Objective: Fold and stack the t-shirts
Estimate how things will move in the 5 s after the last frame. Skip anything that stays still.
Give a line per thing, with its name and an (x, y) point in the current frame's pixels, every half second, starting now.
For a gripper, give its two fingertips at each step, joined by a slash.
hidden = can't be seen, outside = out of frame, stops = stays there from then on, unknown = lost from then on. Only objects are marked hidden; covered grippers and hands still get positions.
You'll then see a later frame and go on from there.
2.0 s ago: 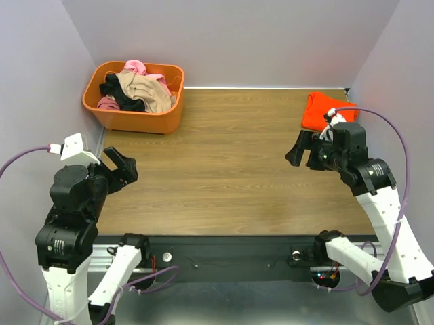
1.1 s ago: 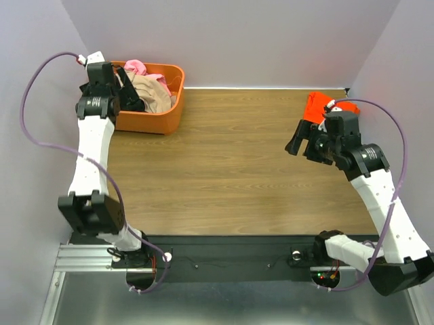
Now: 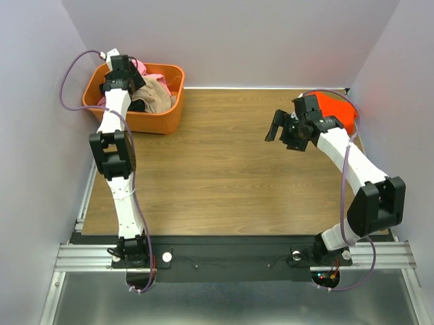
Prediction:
beige t-shirt: (147, 91) (149, 90) (144, 76) (138, 62) (139, 57) (145, 58) (155, 65) (201, 113) (231, 169) (239, 184) (239, 184)
black t-shirt: (120, 94) (125, 95) (126, 107) (123, 116) stops
robot's left gripper: (125, 90)/(138, 82) (135, 80)/(135, 80) (123, 12)/(123, 12) outside outside outside outside outside (212, 103)/(227, 99) (191, 150)/(210, 147) (191, 181)/(209, 178)
robot's right gripper: (266, 139)/(286, 147) (263, 137)/(283, 145) (261, 132)/(280, 139) (263, 132)/(283, 139) (263, 135)/(283, 141) (264, 136)/(284, 143) (267, 134)/(287, 140) (275, 127)/(297, 134) (288, 140)/(311, 146) (256, 161)/(276, 159) (232, 162)/(248, 157)

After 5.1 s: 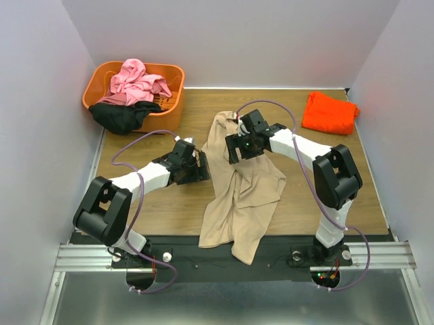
beige t-shirt: (239, 184) (239, 184) (256, 174) (266, 173) (266, 173) (266, 173) (266, 174) (264, 175) (255, 173) stops
robot's left gripper: (192, 180)/(209, 177) (193, 180)/(211, 178) (195, 183)/(212, 182) (202, 185)/(216, 185) (204, 190)/(215, 191) (203, 192)/(213, 193) (213, 196)/(213, 196) (199, 180)/(199, 180) (183, 162)/(183, 162) (181, 171)/(181, 171) (182, 171)/(182, 171)
robot's right gripper: (229, 163)/(246, 158) (236, 166)/(236, 166) (273, 152)/(273, 152) (271, 155)/(271, 155) (271, 155)/(271, 155) (271, 156)/(271, 156) (271, 156)/(271, 156) (284, 155)/(284, 155) (303, 161)/(314, 165) (270, 121)/(285, 124) (247, 144)/(261, 143)

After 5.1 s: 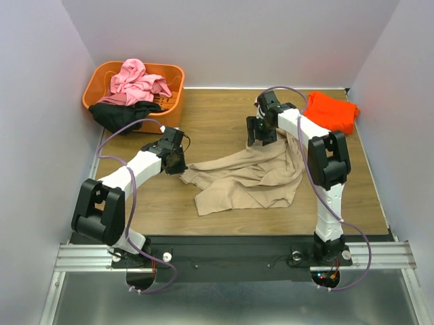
beige t-shirt: (254, 174) (245, 167) (229, 155) (229, 167) (228, 168) (227, 168) (231, 165) (237, 164) stops
robot's left gripper: (182, 171)/(182, 171) (180, 169)/(180, 169) (164, 139)/(164, 139) (168, 167)/(168, 167) (171, 166)/(171, 166) (173, 166)/(173, 166) (175, 163)/(175, 163) (176, 163)/(176, 163) (177, 166)/(177, 166) stops
robot's right gripper: (248, 145)/(261, 145) (253, 142)/(253, 142) (273, 127)/(273, 127) (272, 162)/(287, 163) (247, 161)/(261, 159) (252, 175)/(263, 172) (272, 156)/(272, 156) (292, 156)/(306, 159) (273, 161)/(286, 161) (270, 151)/(283, 152) (274, 155)/(286, 156)

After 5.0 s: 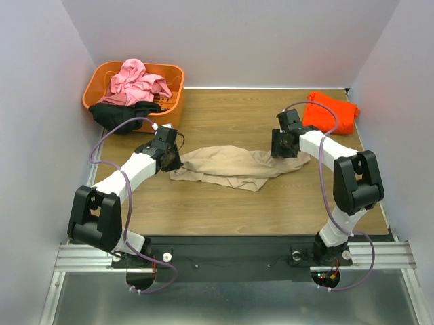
beige t-shirt: (239, 165) (241, 165) (243, 163) (246, 161) (248, 160) (245, 164) stops
robot's left gripper: (177, 166)/(177, 166) (176, 167)/(176, 167) (176, 167)/(176, 167) (174, 163)/(174, 163) (172, 166)/(172, 166) (172, 174)/(172, 174) (173, 174)/(173, 174) (175, 176)/(175, 176) (175, 176)/(175, 176) (175, 175)/(175, 175) (173, 167)/(173, 167)
robot's right gripper: (274, 155)/(286, 156) (284, 153)/(287, 153) (289, 152)/(290, 152) (305, 137)/(305, 137) (305, 160)/(306, 160) (300, 166)/(308, 169) (298, 171)/(308, 175) (298, 179)/(308, 183) (295, 179)/(305, 183) (301, 181)/(301, 181) (304, 162)/(304, 162)

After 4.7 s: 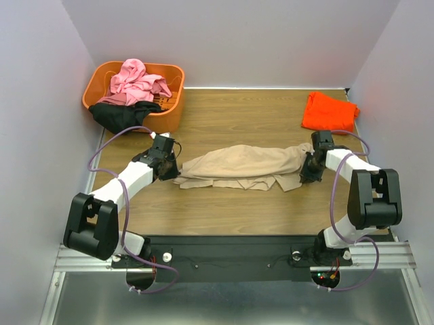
beige t-shirt: (245, 167) (247, 160) (250, 142) (278, 144) (273, 173) (272, 146) (271, 120) (271, 119) (270, 149) (263, 171) (263, 177)
robot's left gripper: (175, 175)/(175, 175) (169, 148)/(169, 148) (154, 123)/(154, 123) (114, 117)/(114, 117) (165, 108)/(165, 108) (185, 104)/(185, 104) (175, 81)/(175, 81) (123, 87)/(123, 87) (153, 89)/(153, 89) (185, 96)/(202, 97) (194, 98)/(217, 97)
robot's right gripper: (301, 181)/(301, 181) (313, 134)/(313, 134) (357, 89)/(357, 89) outside (400, 73)/(400, 73) (333, 104)/(333, 104) (361, 65)/(361, 65) outside outside (311, 83)/(328, 86) (309, 95)/(332, 101)

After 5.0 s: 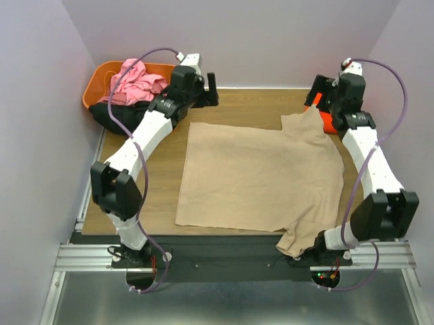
beige t-shirt: (263, 177) (263, 177) (262, 176) (250, 171) (245, 162) stops
robot's left gripper: (195, 98)/(217, 97) (213, 143)/(233, 142) (209, 152)/(228, 148) (191, 147)/(209, 142) (188, 138)/(207, 134) (183, 129)/(203, 126) (163, 180)/(184, 170) (161, 207)/(176, 195) (161, 209)/(174, 196) (163, 211)/(173, 198) (165, 210)/(174, 198)
robot's right gripper: (309, 95)/(332, 101) (293, 142)/(313, 147) (285, 141)/(304, 145) (264, 133)/(283, 134) (255, 121)/(273, 123) (258, 119)/(276, 120) (264, 123)/(284, 125) (264, 136)/(283, 138) stops

